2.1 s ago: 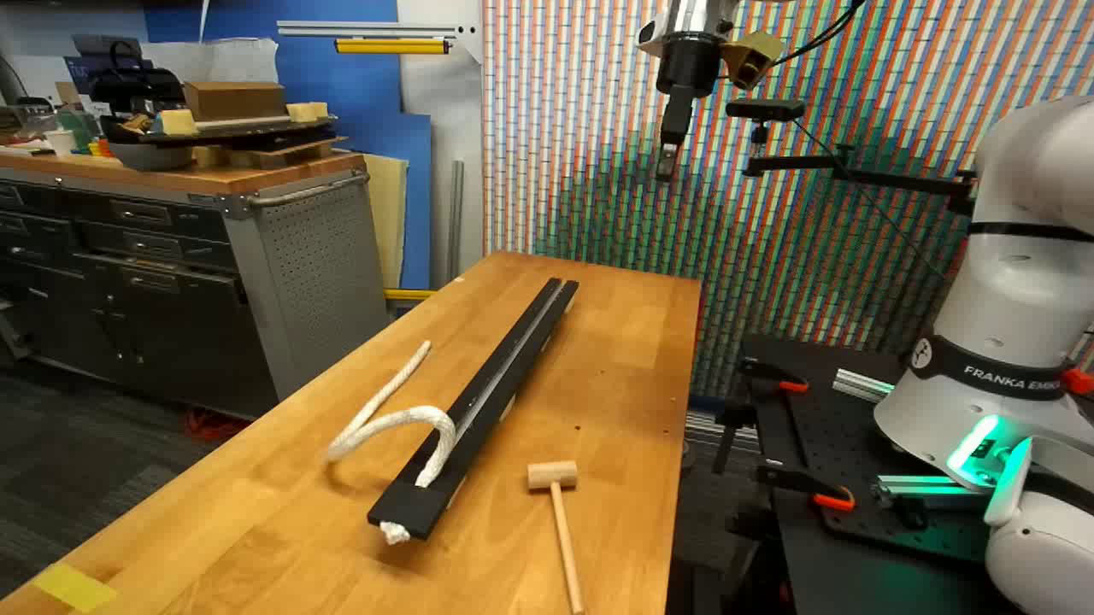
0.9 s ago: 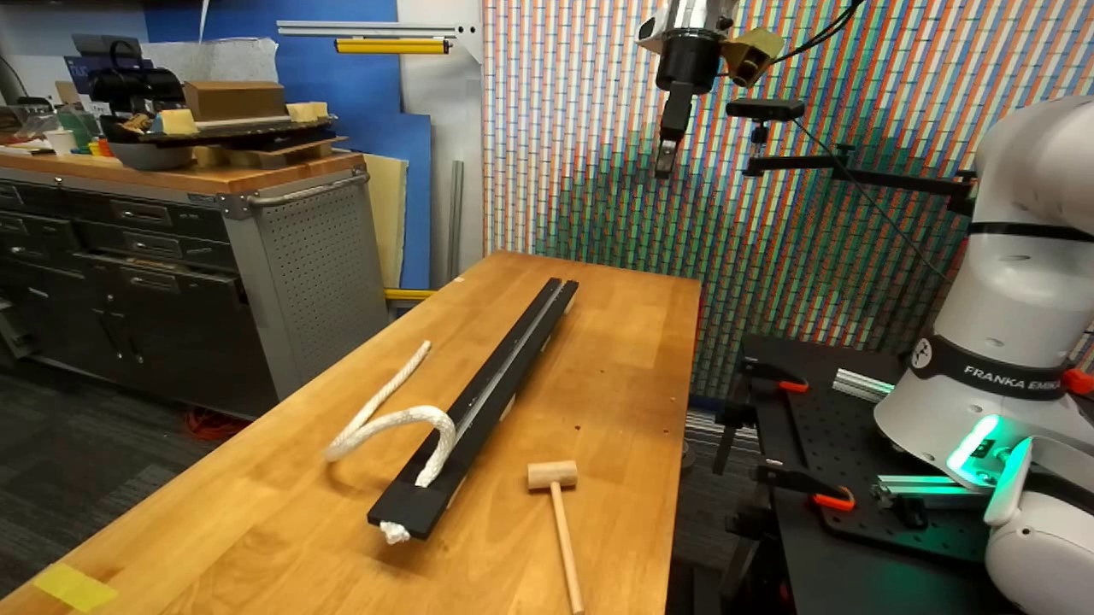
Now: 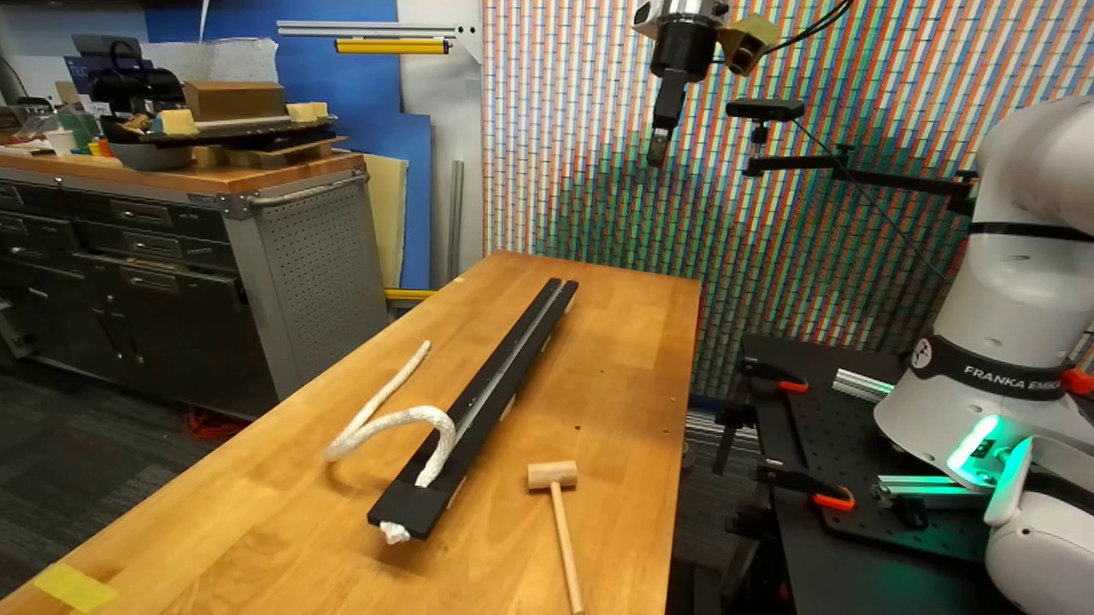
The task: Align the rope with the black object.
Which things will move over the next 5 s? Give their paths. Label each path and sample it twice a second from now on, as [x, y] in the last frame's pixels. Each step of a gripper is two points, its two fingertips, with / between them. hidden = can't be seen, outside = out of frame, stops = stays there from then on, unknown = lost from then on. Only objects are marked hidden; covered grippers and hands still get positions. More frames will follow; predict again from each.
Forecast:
gripper: [655, 167]/[656, 164] [620, 107]/[612, 101] [573, 78]/[559, 72] [532, 87]/[514, 85] [501, 120]/[481, 122] [469, 158]/[451, 163] [458, 192]/[431, 199] [452, 218]/[416, 226] [444, 245]/[400, 256] [445, 251]/[401, 263] [440, 256]/[391, 265]

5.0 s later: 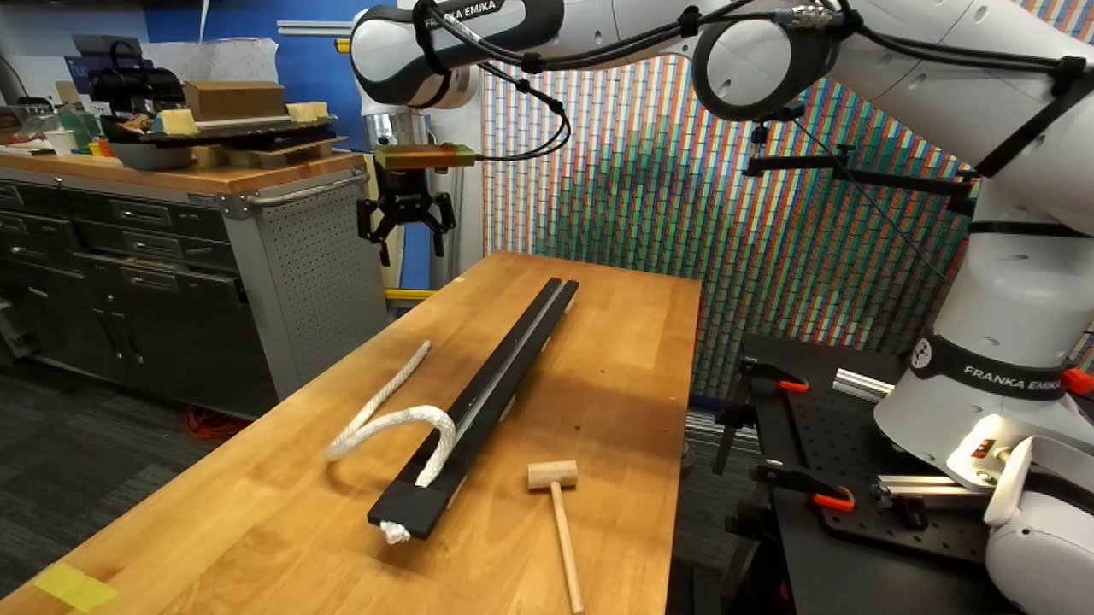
white rope: [393, 422] [393, 422] [393, 422] [393, 422] [393, 422] [393, 422] [393, 422] [393, 420] [398, 414] [411, 402] [441, 384]
gripper: [440, 256]/[391, 265] [444, 287]/[393, 294] [456, 319]/[406, 328] [454, 339]/[407, 343] [448, 346]/[411, 348] [433, 353]/[423, 353] [429, 353]/[426, 353] [430, 335]/[426, 335] [429, 286]/[425, 286] [463, 271]/[459, 271] [511, 258]/[507, 259]

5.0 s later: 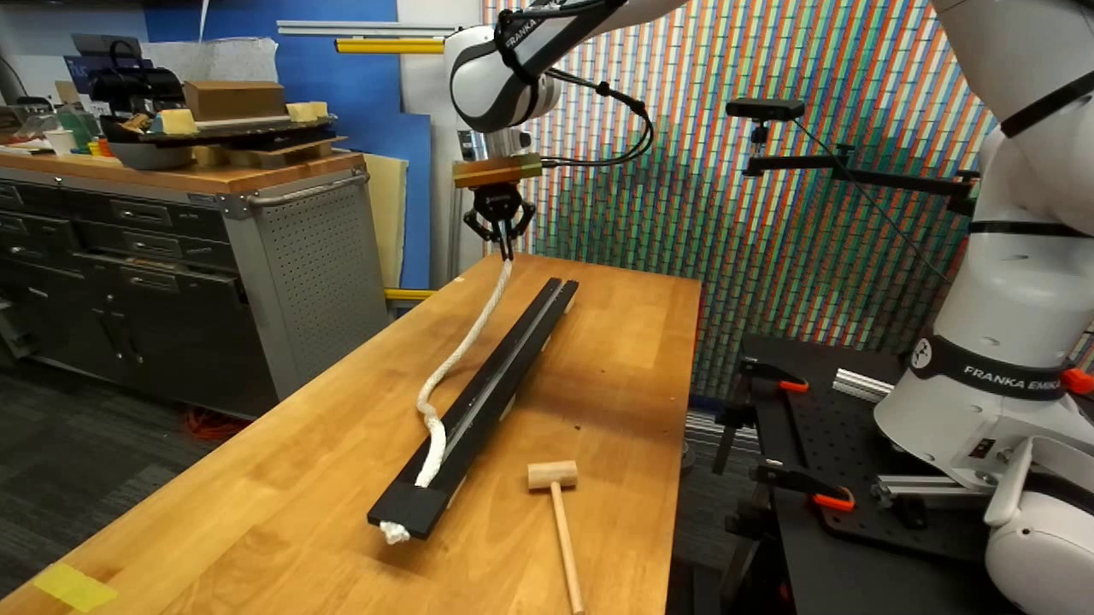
white rope: [441, 384] [462, 381] [475, 381] [487, 393] [486, 395] [484, 398] stops
gripper: [511, 258]/[507, 259] [546, 254]/[542, 254] [569, 246]/[565, 246] [599, 246]/[596, 246] [588, 249]/[584, 248] [575, 259]/[571, 259] [564, 268]/[561, 268] [564, 283]/[561, 283] [560, 286]/[557, 286] [567, 286]/[548, 283] [562, 277]/[523, 271]

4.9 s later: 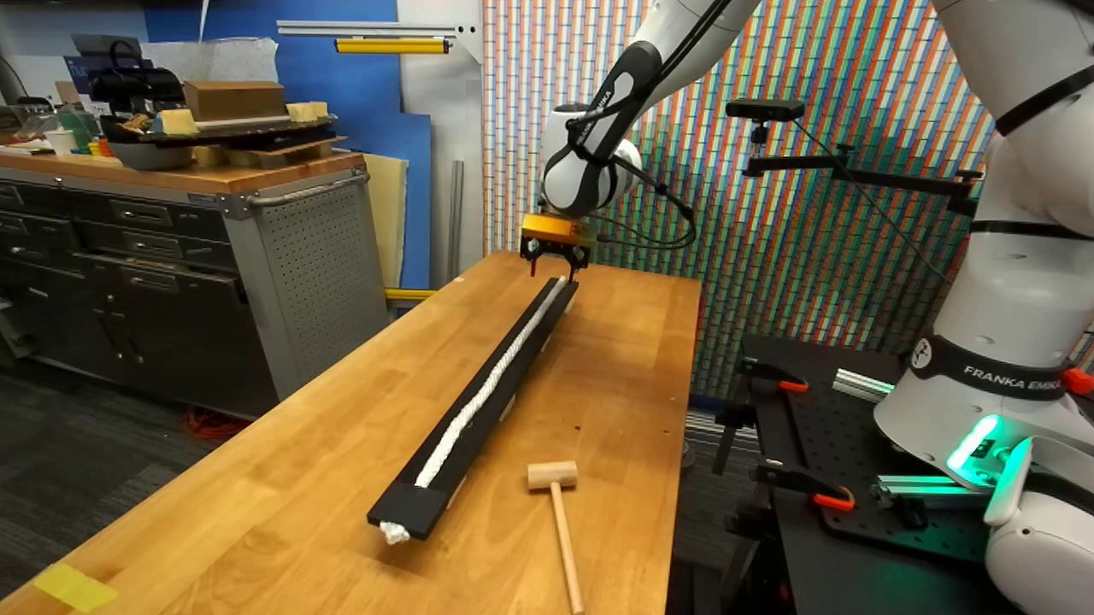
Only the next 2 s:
gripper: [568, 280]/[534, 274] [538, 271]/[495, 267] [543, 264]/[502, 267] [557, 254]/[528, 266] [555, 249]/[529, 262]

